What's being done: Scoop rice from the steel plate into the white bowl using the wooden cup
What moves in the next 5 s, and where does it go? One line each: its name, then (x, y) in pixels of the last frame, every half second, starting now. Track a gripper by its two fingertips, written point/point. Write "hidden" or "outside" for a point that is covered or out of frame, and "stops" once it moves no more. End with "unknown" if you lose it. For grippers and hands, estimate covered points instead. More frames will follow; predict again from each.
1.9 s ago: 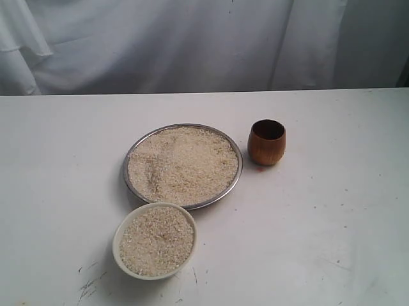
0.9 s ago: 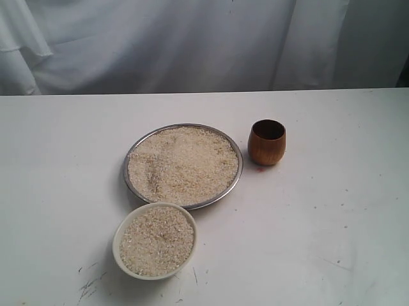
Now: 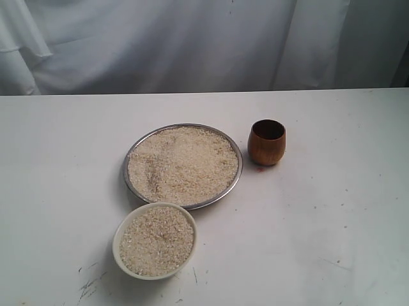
robot's right gripper: outside outside (321, 134)/(321, 134) (313, 136)/(313, 136) (298, 136)/(339, 127) (290, 145)/(329, 131) (276, 166)/(308, 144) (267, 173)/(295, 151) (257, 167)/(283, 145) (245, 162)/(271, 137) (245, 157)/(270, 136)

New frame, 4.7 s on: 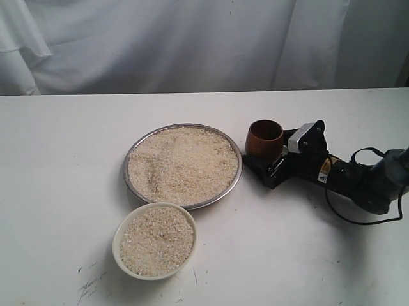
wooden cup: (265, 142) (265, 142) (266, 139) (263, 135) (264, 133) (267, 128) (262, 102) (249, 95) (231, 102) (243, 87) (231, 120)
robot's right gripper: (245, 159)/(270, 135) (245, 155)/(270, 136) (246, 152)/(272, 133) (240, 148)/(267, 130) (242, 141)/(270, 127) (244, 136)/(267, 126) (240, 116)/(261, 101) (216, 109)/(240, 91) (211, 128)/(232, 103) (227, 111)/(255, 81) (233, 144)/(248, 103)

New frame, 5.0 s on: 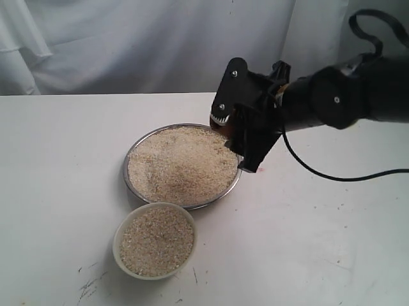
wooden cup: (231, 120) (217, 116) (209, 121) (215, 126) (216, 122) (215, 134) (214, 143) (214, 149) (214, 153) (207, 158) (200, 162)
robot's right gripper: (233, 144)/(248, 103) (223, 148)/(229, 107) (214, 133)/(215, 91) (237, 132)/(222, 95) (236, 119)/(217, 85) (226, 129)/(204, 100) (234, 129)/(210, 103) (235, 135)/(212, 109) (237, 136)/(213, 111) (225, 144)/(200, 118) (221, 153)/(196, 128)

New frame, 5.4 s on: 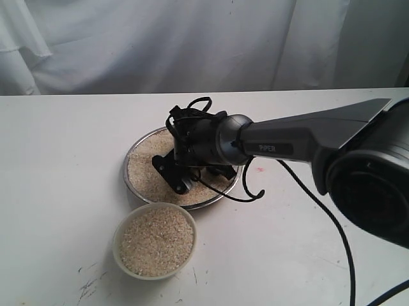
wooden cup: (194, 166) (191, 166) (188, 163) (187, 159) (186, 155) (187, 151) (191, 142) (191, 120) (190, 94) (189, 85) (186, 84)
robot's right gripper: (216, 158)/(193, 132) (212, 165)/(191, 137) (205, 170)/(187, 140) (197, 172)/(182, 140) (198, 172)/(186, 139) (190, 178)/(183, 145) (201, 170)/(205, 138) (185, 158)/(191, 127) (180, 119)/(193, 93) (173, 117)/(188, 92) (172, 113)/(191, 91)

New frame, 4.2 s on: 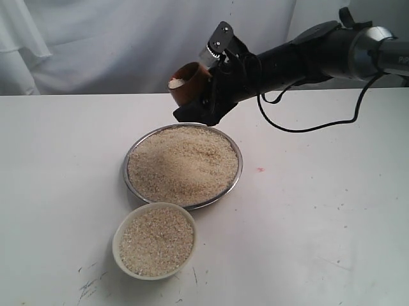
wooden cup: (190, 85) (188, 84) (185, 84) (190, 85) (181, 79) (170, 65) (186, 99) (194, 100) (198, 85) (195, 84) (192, 92)
robot's right gripper: (178, 116)/(192, 91) (169, 117)/(184, 92) (170, 111)/(191, 90) (172, 110)/(196, 90) (167, 106)/(194, 87) (151, 90)/(181, 73) (174, 121)/(201, 100) (177, 113)/(210, 102) (183, 96)/(218, 84) (182, 97)/(214, 75) (181, 110)/(209, 82)

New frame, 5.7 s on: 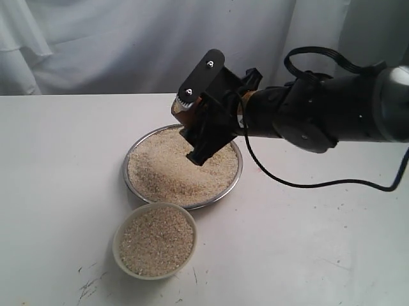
wooden cup: (193, 112) (192, 147) (190, 176) (189, 196) (185, 209) (180, 211) (177, 212) (174, 213) stops
robot's right gripper: (186, 130)/(211, 96) (182, 163)/(201, 121) (181, 189)/(196, 144) (195, 210)/(203, 162) (199, 225)/(200, 174) (198, 229)/(194, 178) (201, 235)/(191, 184) (203, 230)/(192, 181) (203, 230)/(189, 182) (198, 218)/(183, 171) (204, 218)/(186, 173)

